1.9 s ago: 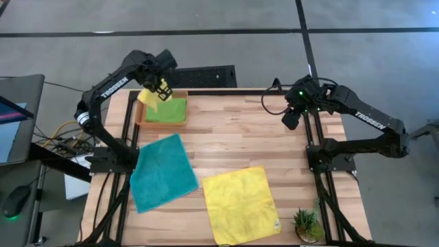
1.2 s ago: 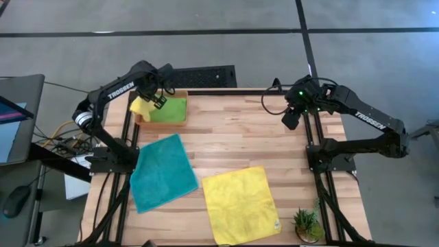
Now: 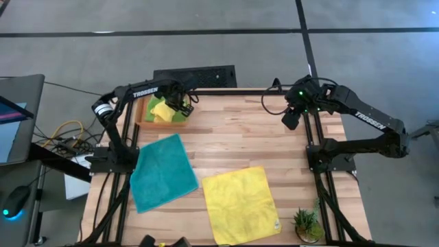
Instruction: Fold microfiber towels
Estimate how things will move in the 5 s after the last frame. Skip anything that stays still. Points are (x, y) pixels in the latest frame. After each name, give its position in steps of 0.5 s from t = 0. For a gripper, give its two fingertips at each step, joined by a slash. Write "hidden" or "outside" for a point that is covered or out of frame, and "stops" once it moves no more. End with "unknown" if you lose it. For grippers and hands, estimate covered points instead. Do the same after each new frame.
robot's left gripper: (175, 108)/(175, 108) (177, 110)/(181, 113) (170, 100)/(176, 104) (169, 112)/(175, 115) (169, 103)/(174, 107) (190, 138)/(193, 143) (194, 167)/(197, 171) (197, 170)/(200, 173) (197, 170)/(200, 173) (197, 168)/(200, 172) (206, 164)/(208, 169)
robot's right gripper: (284, 112)/(289, 106) (284, 112)/(289, 106) (284, 112)/(289, 106) (284, 112)/(289, 106) (284, 112)/(288, 106) (278, 138)/(279, 131) (266, 161)/(265, 155) (261, 169)/(261, 163) (262, 171)/(261, 165) (260, 163)/(260, 163) (254, 153)/(254, 153)

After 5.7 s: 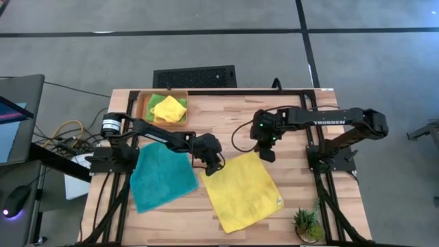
yellow towel with tag: (241, 191) (241, 191) (243, 191) (246, 189) (247, 187) (248, 187) (248, 187) (249, 185) (247, 185) (244, 186) (241, 187)
robot's left gripper: (221, 161)/(223, 166) (222, 165)/(223, 170) (214, 176)/(214, 180) (208, 178)/(209, 182) (212, 175)/(212, 176) (212, 175)/(212, 175) (213, 172)/(214, 174) (216, 165)/(218, 167) (217, 158)/(217, 158) (210, 165)/(210, 165) (208, 179)/(208, 179)
robot's right gripper: (255, 151)/(255, 151) (256, 151)/(256, 151) (259, 151)/(259, 151) (264, 148)/(264, 148) (265, 147)/(265, 147) (264, 147)/(264, 147) (264, 147)/(264, 147) (264, 147)/(264, 147) (265, 145)/(265, 145) (269, 153)/(269, 153) (278, 169)/(278, 168)

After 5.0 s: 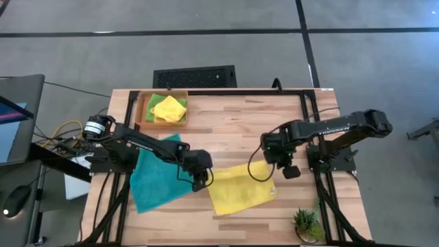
yellow towel with tag: (241, 187) (238, 191) (238, 192) (239, 193) (240, 194) (240, 194) (239, 193) (235, 189) (234, 189) (234, 191) (234, 193)
robot's left gripper: (208, 179)/(208, 179) (207, 188)/(207, 188) (212, 185)/(212, 185) (223, 177)/(223, 177) (225, 176)/(225, 176) (224, 177)/(224, 177) (222, 173)/(222, 173) (212, 172)/(212, 172) (209, 172)/(209, 172) (204, 185)/(204, 185) (208, 205)/(208, 205)
robot's right gripper: (278, 169)/(278, 168) (273, 182)/(273, 181) (255, 179)/(254, 175) (238, 182)/(236, 172) (235, 181)/(234, 173) (236, 181)/(235, 174) (241, 180)/(241, 175) (251, 178)/(251, 173) (258, 175)/(258, 174) (263, 176)/(263, 175) (266, 182)/(266, 182)

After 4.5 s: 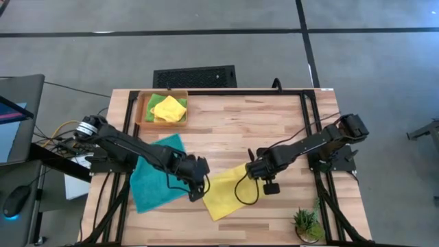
yellow towel with tag: (234, 191) (234, 193) (235, 195) (235, 197) (235, 198) (235, 198) (235, 197) (233, 193) (231, 168) (231, 162) (231, 161)
robot's left gripper: (204, 185)/(204, 185) (208, 205)/(208, 205) (212, 214)/(212, 214) (213, 212)/(213, 219) (206, 198)/(207, 206) (198, 178)/(201, 186) (197, 176)/(200, 183) (197, 176)/(199, 183) (196, 174)/(199, 181) (197, 163)/(201, 169) (197, 151)/(203, 154)
robot's right gripper: (263, 176)/(263, 175) (266, 182)/(266, 182) (268, 187)/(268, 185) (268, 189)/(266, 181) (246, 185)/(243, 178) (247, 186)/(244, 179) (247, 178)/(244, 172) (242, 171)/(240, 164) (242, 150)/(242, 144) (245, 144)/(246, 138) (251, 145)/(251, 137)

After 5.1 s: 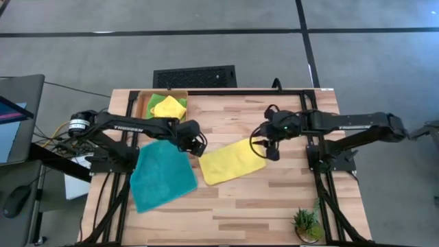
yellow towel with tag: (231, 161) (231, 161) (232, 161) (233, 161) (238, 160) (244, 156) (250, 151) (257, 150) (258, 150) (260, 150) (262, 148)
robot's left gripper: (196, 149)/(201, 151) (196, 151)/(201, 153) (201, 158)/(206, 160) (203, 163)/(203, 164) (221, 155)/(221, 155) (238, 148)/(238, 148) (250, 139)/(250, 139) (253, 137)/(253, 137) (257, 135)/(257, 135) (259, 133)/(259, 133) (262, 131)/(262, 131)
robot's right gripper: (253, 143)/(252, 136) (258, 139)/(258, 132) (259, 139)/(259, 132) (259, 138)/(259, 131) (264, 138)/(265, 131) (266, 137)/(266, 130) (266, 137)/(266, 130) (271, 140)/(271, 133) (275, 143)/(276, 136) (278, 139)/(279, 133) (279, 139)/(280, 132)

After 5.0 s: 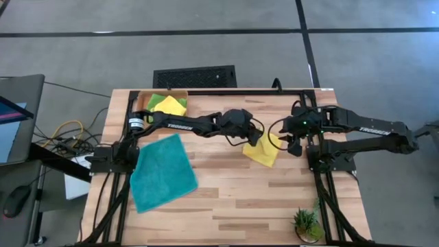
yellow towel with tag: (262, 148) (262, 148) (262, 148) (263, 147) (263, 146) (263, 146) (263, 147) (263, 147) (263, 148) (247, 144) (235, 141)
robot's left gripper: (262, 131)/(262, 131) (269, 137)/(269, 137) (269, 141)/(269, 141) (268, 139)/(271, 142) (260, 143)/(262, 146) (243, 137)/(247, 139) (247, 146)/(250, 148) (250, 147)/(254, 148) (251, 149)/(251, 149) (242, 142)/(242, 142) (232, 135)/(232, 135)

